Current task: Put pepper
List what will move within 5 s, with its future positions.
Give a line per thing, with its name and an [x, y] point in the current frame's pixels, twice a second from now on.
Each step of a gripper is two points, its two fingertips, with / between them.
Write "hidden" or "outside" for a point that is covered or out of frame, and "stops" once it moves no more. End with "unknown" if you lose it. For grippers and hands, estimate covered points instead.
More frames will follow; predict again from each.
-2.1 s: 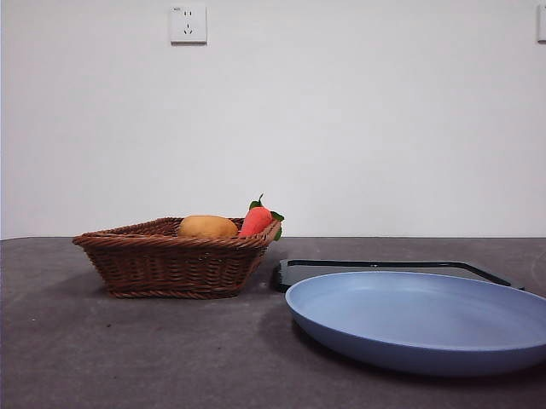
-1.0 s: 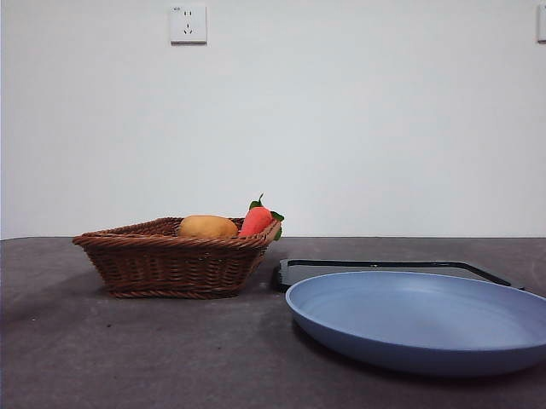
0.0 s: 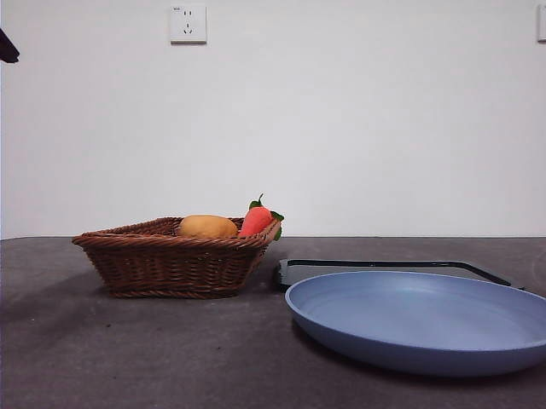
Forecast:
blue plate: [426, 323] [426, 323] [425, 323] [424, 244] [434, 149] [449, 118] [449, 118] [449, 118] [415, 151] [362, 190] [342, 186]
green pepper: hidden hidden hidden hidden hidden hidden hidden [194, 228] [238, 180] [294, 136] [296, 173]
left gripper: [0, 89]/[17, 60] [0, 89]/[17, 60] [0, 89]/[17, 60] [43, 105]/[78, 76] [114, 156]/[165, 136] [158, 227]/[208, 219] [163, 257]/[204, 253] [174, 244]/[200, 241] [218, 184]/[246, 184] [270, 138]/[302, 141] [268, 176]/[307, 179]
right gripper: outside [518, 250]/[544, 252] [507, 319]/[529, 323] [504, 229]/[513, 235] [516, 129]/[524, 135] [534, 99]/[543, 106] [534, 99]/[543, 106] [534, 99]/[543, 106] [497, 136]/[505, 142] [442, 182]/[451, 186] [425, 179]/[433, 184]

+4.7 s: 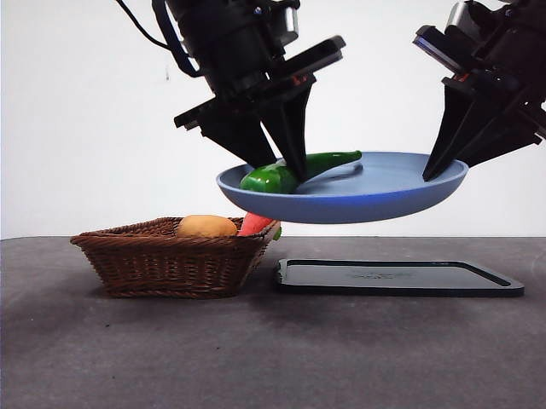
blue plate: [342, 187] [342, 186] [370, 216] [395, 245] [390, 264] stops
green pepper: [296, 171] [297, 175] [333, 207] [367, 239] [364, 254] stops
left gripper: [275, 175]/[301, 180] [264, 176]/[311, 179] outside outside outside outside outside outside outside outside outside
right gripper: [425, 180]/[433, 184] [425, 180]/[434, 184] [445, 211]/[452, 215] [463, 242]/[469, 246] [453, 256]/[470, 263] [473, 176]/[493, 185] outside outside outside outside outside

